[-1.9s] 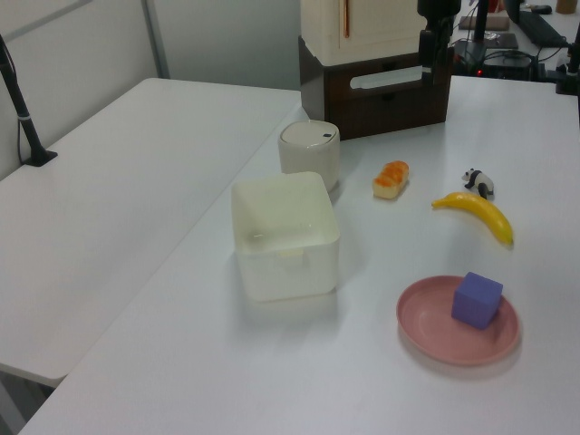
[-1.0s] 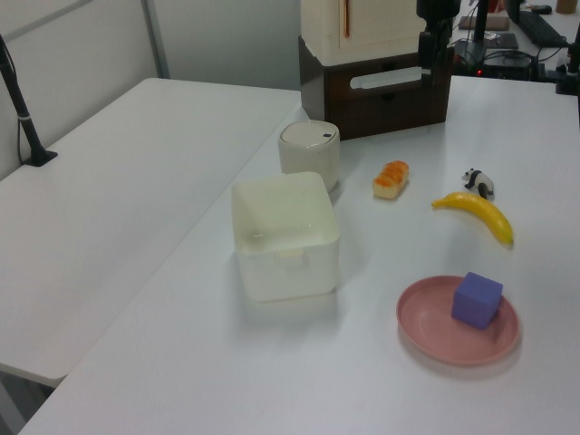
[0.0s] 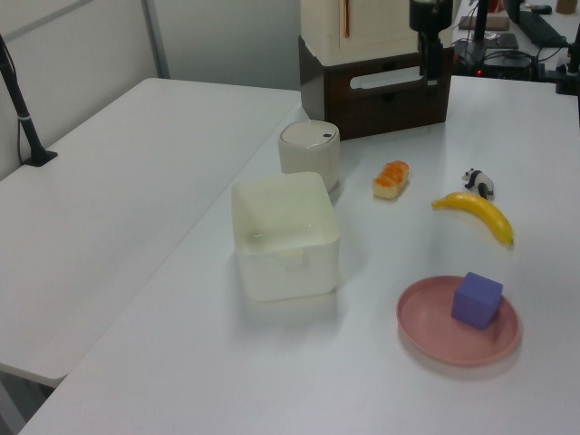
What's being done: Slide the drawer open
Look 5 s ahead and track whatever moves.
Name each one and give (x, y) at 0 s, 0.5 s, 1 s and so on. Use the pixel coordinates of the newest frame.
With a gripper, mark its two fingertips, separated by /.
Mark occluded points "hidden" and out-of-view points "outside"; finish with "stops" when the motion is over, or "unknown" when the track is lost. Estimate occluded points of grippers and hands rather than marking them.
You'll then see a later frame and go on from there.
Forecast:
gripper: (425, 73)/(430, 93) (405, 90)/(412, 111) (405, 84)/(415, 105) (402, 68)/(412, 93) (397, 62)/(408, 88) (390, 67)/(400, 92) (390, 72)/(399, 92) (389, 79)/(395, 92) (389, 81)/(391, 85) stops

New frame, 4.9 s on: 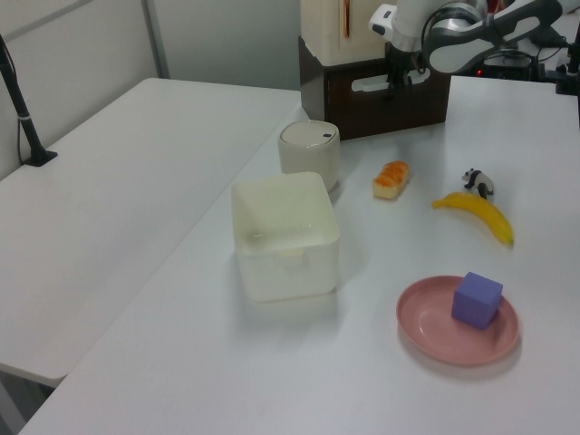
dark wooden drawer with white handle: (389, 79) (391, 82) (392, 85) (393, 88) (394, 89) (395, 88) (397, 87) stops
gripper: (390, 83)/(392, 88) (394, 86)/(396, 91) (397, 92)/(399, 96) (398, 96)/(399, 100) (400, 98)/(402, 102) (401, 97)/(403, 102) (406, 95)/(409, 99) (410, 93)/(413, 97) (410, 93)/(412, 97) (404, 79)/(413, 99) (402, 81)/(408, 106)

